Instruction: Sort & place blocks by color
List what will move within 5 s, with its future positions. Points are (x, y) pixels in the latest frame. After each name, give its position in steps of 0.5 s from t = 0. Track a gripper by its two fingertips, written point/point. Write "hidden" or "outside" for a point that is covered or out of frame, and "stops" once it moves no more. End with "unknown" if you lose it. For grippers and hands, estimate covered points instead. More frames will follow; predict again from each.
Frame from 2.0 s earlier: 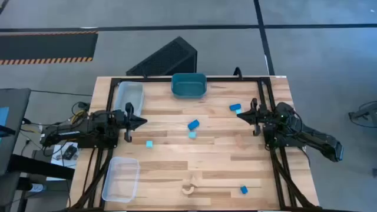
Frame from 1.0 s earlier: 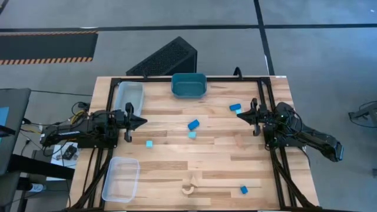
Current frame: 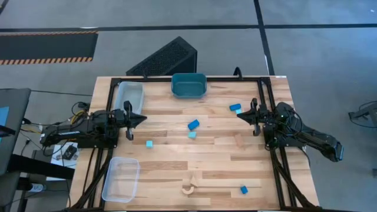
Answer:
robot's left gripper: (147, 117)/(147, 117) (144, 107)/(144, 107) (138, 99)/(138, 99) (143, 104)/(143, 104) (144, 105)/(144, 105) (144, 105)/(145, 106) (142, 101)/(144, 105) (138, 96)/(141, 99) (148, 104)/(150, 108) (160, 112)/(162, 116) (160, 115)/(162, 119)
robot's right gripper: (237, 116)/(237, 115) (237, 116)/(237, 115) (237, 116)/(237, 115) (238, 112)/(238, 111) (237, 110)/(237, 110) (234, 109)/(234, 109) (223, 111)/(224, 111) (208, 108)/(209, 107) (215, 108)/(219, 104) (231, 116)/(237, 111) (234, 112)/(237, 105)

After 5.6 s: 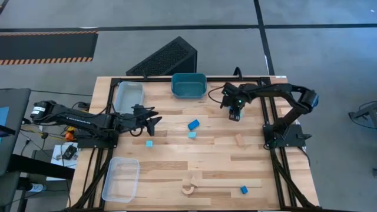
blue cylinder block: (234, 107) (218, 107) (201, 106) (196, 108) (196, 110) (193, 112) (188, 113) (186, 113) (187, 116) stops
robot's left gripper: (159, 113)/(162, 117) (159, 113)/(162, 117) (166, 110)/(169, 118) (183, 118)/(184, 127) (188, 118)/(187, 125) (188, 122)/(186, 130) (188, 121)/(186, 129) (188, 113)/(188, 121) (187, 109)/(188, 118) (186, 109)/(188, 119) (182, 107)/(185, 119)
robot's right gripper: (232, 114)/(234, 107) (223, 109)/(225, 106) (195, 105)/(196, 103) (193, 107)/(193, 105) (192, 109)/(193, 106) (191, 109)/(192, 106) (183, 113)/(184, 110) (183, 114)/(184, 110) (183, 116)/(184, 112) stops

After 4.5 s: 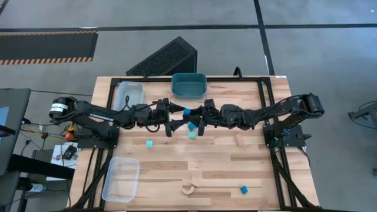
robot's left gripper: (186, 109)/(188, 119) (182, 107)/(185, 119) (185, 112)/(186, 121) (185, 111)/(186, 120) (185, 115)/(186, 120) (185, 115)/(185, 116) (184, 108)/(186, 117) (182, 104)/(186, 113) (181, 104)/(185, 113) (179, 103)/(182, 113) (175, 103)/(178, 113)

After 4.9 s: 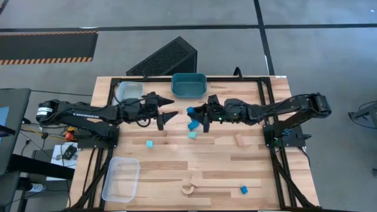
blue cylinder block: (193, 115) (190, 112) (190, 112) (190, 112) (190, 111) (185, 106) (156, 95) (137, 91) (131, 95) stops
robot's left gripper: (174, 102)/(178, 112) (184, 110)/(184, 119) (186, 108)/(187, 116) (200, 114)/(198, 122) (200, 114)/(199, 117) (195, 109)/(196, 111) (158, 96)/(161, 98) (135, 94)/(138, 96) (130, 101)/(133, 102) stops
robot's right gripper: (187, 115)/(188, 111) (186, 112)/(186, 108) (186, 114)/(186, 110) (186, 112)/(186, 108) (186, 113)/(186, 108) (191, 108)/(193, 104) (212, 113)/(216, 109) (217, 122)/(221, 119) (217, 122)/(221, 119) (217, 124)/(221, 121) (217, 126)/(221, 123)

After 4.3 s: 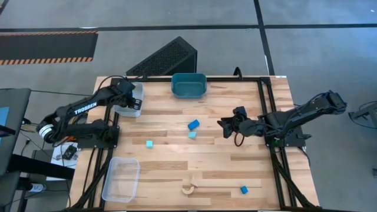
blue cylinder block: (131, 96) (132, 97) (133, 98) (134, 99) hidden (133, 102) hidden hidden (137, 101) (138, 101) (134, 101)
robot's left gripper: (129, 102)/(132, 103) (130, 103)/(133, 104) (128, 103)/(132, 103) (128, 103)/(134, 104) (137, 89)/(143, 90) (154, 85)/(159, 87) (169, 103)/(173, 108) (172, 115)/(175, 121) (164, 125)/(166, 133) (162, 135)/(162, 143) (163, 131)/(164, 139)
robot's right gripper: (217, 122)/(221, 119) (217, 125)/(221, 122) (218, 128)/(221, 125) (219, 132)/(222, 129) (222, 132)/(226, 128) (225, 132)/(229, 128) (223, 131)/(227, 127) (212, 129)/(215, 127) (197, 147)/(199, 145) (184, 158)/(187, 156) (187, 156)/(190, 154)

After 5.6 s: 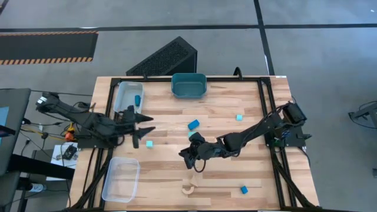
blue rectangular block: (193, 125) hidden hidden (193, 125) (193, 125) (191, 125) (185, 124) (182, 123) (182, 122) (182, 120) (163, 109)
robot's left gripper: (153, 119)/(155, 127) (151, 136)/(152, 143) (156, 140)/(157, 148) (157, 129)/(161, 140) (159, 117)/(164, 127) (159, 114)/(166, 120) (171, 116)/(175, 117) (178, 120)/(181, 121) (181, 122)/(183, 123) (181, 119)/(182, 120) (161, 109)/(163, 110)
robot's right gripper: (179, 154)/(181, 152) (185, 146)/(187, 144) (190, 134)/(193, 125) (196, 127)/(193, 118) (198, 130)/(195, 122) (193, 126)/(193, 122) (186, 124)/(186, 119) (184, 125)/(185, 120) (184, 125)/(186, 120) (184, 126)/(186, 119) (195, 122)/(200, 115)

